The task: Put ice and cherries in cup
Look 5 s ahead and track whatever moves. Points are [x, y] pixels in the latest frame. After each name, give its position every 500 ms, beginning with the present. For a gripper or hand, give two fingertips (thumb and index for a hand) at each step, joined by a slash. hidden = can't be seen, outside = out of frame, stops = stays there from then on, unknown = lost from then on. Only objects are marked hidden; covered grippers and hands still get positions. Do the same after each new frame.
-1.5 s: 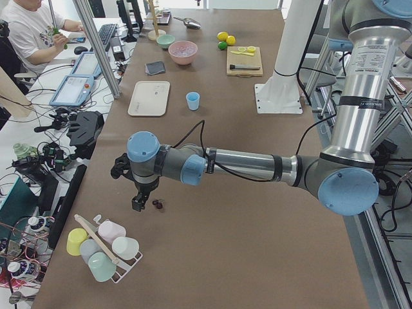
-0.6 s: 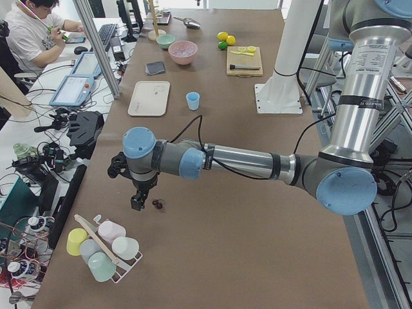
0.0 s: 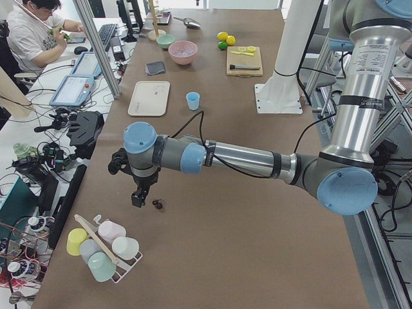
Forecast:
robot's right gripper: [194, 3]/outside [186, 2]/outside [178, 21]/[175, 16] [178, 39]/[174, 34] [181, 52]/[178, 45] [184, 54]/[182, 48] [184, 54]/[182, 49] [184, 54]/[182, 51] [183, 54]/[182, 51] [182, 51]/[181, 49] [180, 47]/[179, 45]

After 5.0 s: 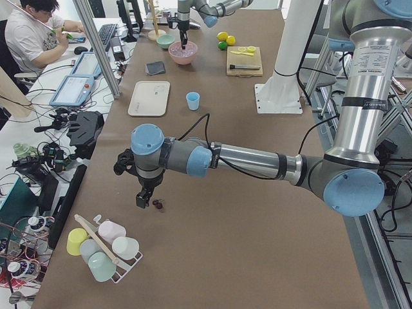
clear ice cube: [183, 48] [185, 62] [186, 75] [187, 89] [189, 93] [191, 96] hidden hidden hidden hidden hidden
hand on the right: [81, 31]/[86, 30] [82, 34]/[86, 34] [82, 37]/[87, 38] [82, 40]/[88, 42] [80, 39]/[87, 41] stops
robot's right gripper: [180, 47]/[179, 45] [176, 54]/[176, 52] [180, 75]/[179, 72] [184, 90]/[184, 87] [188, 94]/[187, 91] [188, 95]/[187, 91] [182, 87]/[180, 78] [167, 57]/[166, 49] [170, 43]/[167, 35] [178, 50]/[174, 41] [181, 51]/[177, 44]

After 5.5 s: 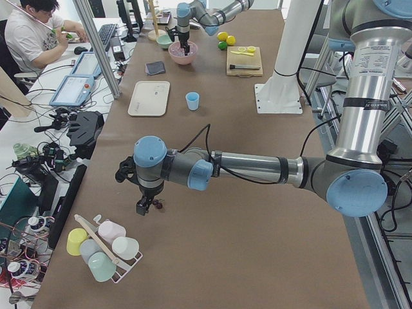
clear ice cube: [188, 54] [188, 54] [188, 54] [186, 53] [184, 53] [182, 56] [186, 69] [190, 82] [194, 95] hidden hidden
hand on the right: [79, 37]/[85, 41] [79, 33]/[85, 35] [80, 30]/[85, 29] [79, 30]/[85, 28] [74, 22]/[77, 19] [62, 4]/[61, 0] [61, 6]/[59, 2] [60, 9]/[57, 4] stops
robot's right gripper: [183, 53]/[179, 46] [184, 55]/[180, 48] [184, 55]/[181, 50] [183, 53]/[181, 51] [179, 48]/[178, 46] [179, 57]/[178, 55] [185, 79]/[185, 76] [188, 90]/[187, 88] [191, 94]/[190, 90] [186, 89]/[184, 80] [171, 56]/[169, 48]

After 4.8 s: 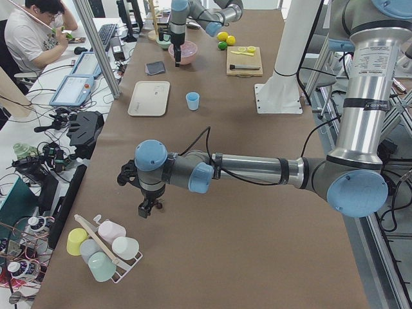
robot's right gripper: [174, 64]/[172, 56] [172, 49]/[168, 41] [177, 51]/[172, 44] [178, 51]/[173, 45] [178, 53]/[172, 46] [179, 54]/[174, 48] [180, 55]/[175, 49] [179, 55]/[176, 51] stops

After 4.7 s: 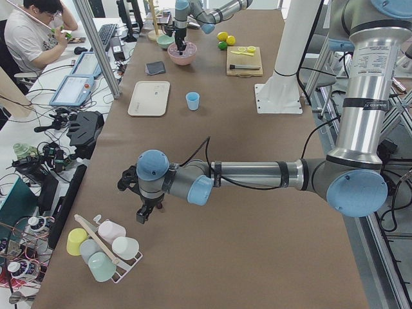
clear ice cube: [181, 54] [184, 67] [187, 80] [190, 87] [192, 93] hidden hidden hidden hidden hidden hidden
robot's left gripper: [145, 218]/[158, 198] [145, 216]/[159, 197] [149, 205]/[161, 187] [148, 204]/[160, 187] [148, 204]/[160, 186] [148, 202]/[160, 185] [149, 197]/[160, 182] [147, 203]/[158, 188] [149, 208]/[160, 194] [152, 209]/[161, 196] [155, 205]/[158, 200]
robot's right gripper: [177, 52]/[175, 50] [178, 60]/[177, 58] [184, 79]/[183, 76] [187, 90]/[186, 87] [189, 93]/[187, 89] [190, 93]/[187, 84] [185, 67]/[181, 60] [186, 34]/[181, 29] [192, 17]/[186, 12] [193, 11]/[187, 6] [192, 10]/[186, 5]

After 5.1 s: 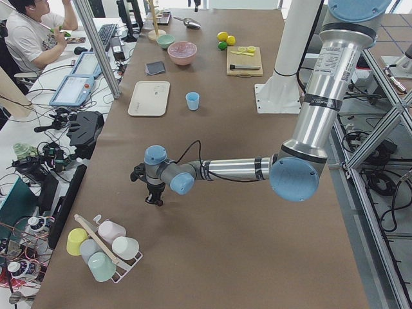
dark red cherries: [158, 203] [154, 175] [158, 145] [176, 109] [192, 79] [191, 86] [190, 94] [190, 98] hidden hidden hidden
hand on the right: [62, 2]/[63, 0] [61, 3]/[62, 0] [61, 5]/[62, 1] [64, 9]/[66, 5] [67, 12]/[69, 7] [64, 9]/[65, 5] [62, 6]/[61, 2] stops
robot's left gripper: [155, 204]/[158, 200] [151, 181]/[153, 177] [155, 128]/[156, 125] [179, 87]/[179, 84] [190, 78]/[191, 75] [188, 93]/[188, 90] [187, 97]/[188, 94] [189, 97]/[189, 94] [189, 103]/[191, 90] [171, 127]/[175, 114] [154, 167]/[163, 152]

